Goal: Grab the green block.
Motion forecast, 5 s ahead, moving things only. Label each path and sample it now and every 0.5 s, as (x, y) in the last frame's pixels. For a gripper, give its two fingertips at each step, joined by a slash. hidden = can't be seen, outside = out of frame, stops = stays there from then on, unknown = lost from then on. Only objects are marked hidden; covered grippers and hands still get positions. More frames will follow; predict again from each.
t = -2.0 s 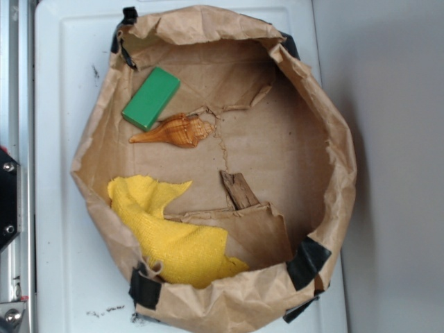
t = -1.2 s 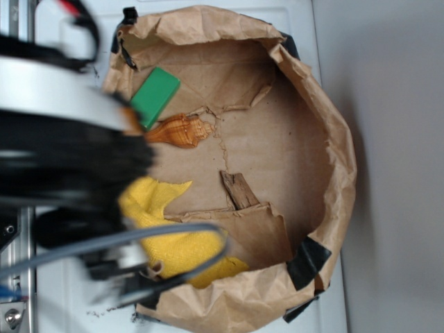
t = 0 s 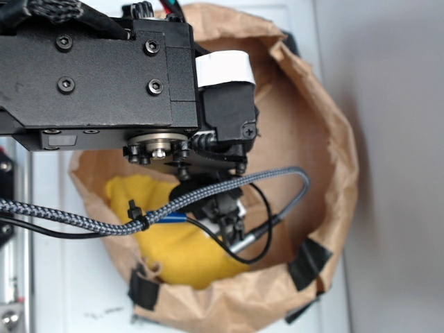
orange spiral seashell: hidden hidden (177, 144) (168, 144) (166, 144) (166, 144) (166, 143) (166, 142) (166, 142) (166, 142) (161, 146)
black robot gripper: (186, 142)/(205, 208) (209, 136)/(232, 194) (205, 128)/(237, 173) (162, 109)/(200, 149) (148, 108)/(186, 147) (146, 95)/(186, 128) (151, 89)/(194, 115) (158, 87)/(205, 112) (163, 90)/(208, 117) (169, 95)/(213, 124) (160, 100)/(202, 130)

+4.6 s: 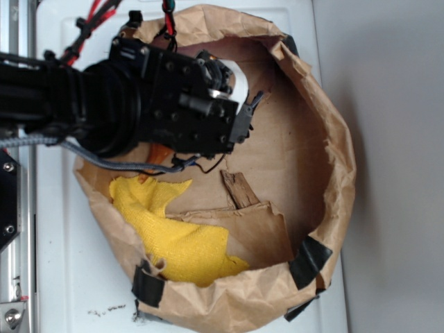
orange spiral seashell: (166, 142) (160, 147) (154, 151) (151, 154) stops
black robot gripper: (170, 96)/(214, 125) (157, 102)/(199, 132) (144, 107)/(185, 138) (141, 102)/(183, 133) (153, 99)/(194, 130) (150, 108)/(191, 140) (148, 109)/(189, 142) (150, 106)/(192, 138) (153, 104)/(194, 135) (149, 107)/(190, 139) (139, 111)/(177, 147)

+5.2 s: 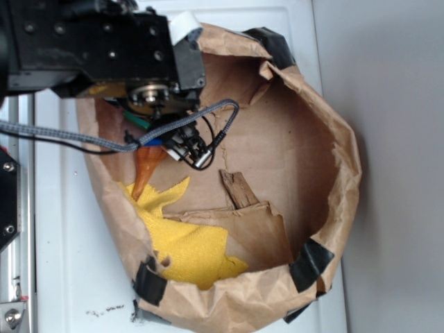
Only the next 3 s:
green block: (151, 99) (151, 99) (152, 100) (155, 107) (158, 114) (165, 120) (173, 126)
black robot gripper: (133, 111)/(169, 148) (140, 101)/(179, 133) (149, 99)/(189, 130) (150, 101)/(183, 127) (147, 103)/(172, 125) (157, 107)/(180, 130) (167, 110)/(189, 135)

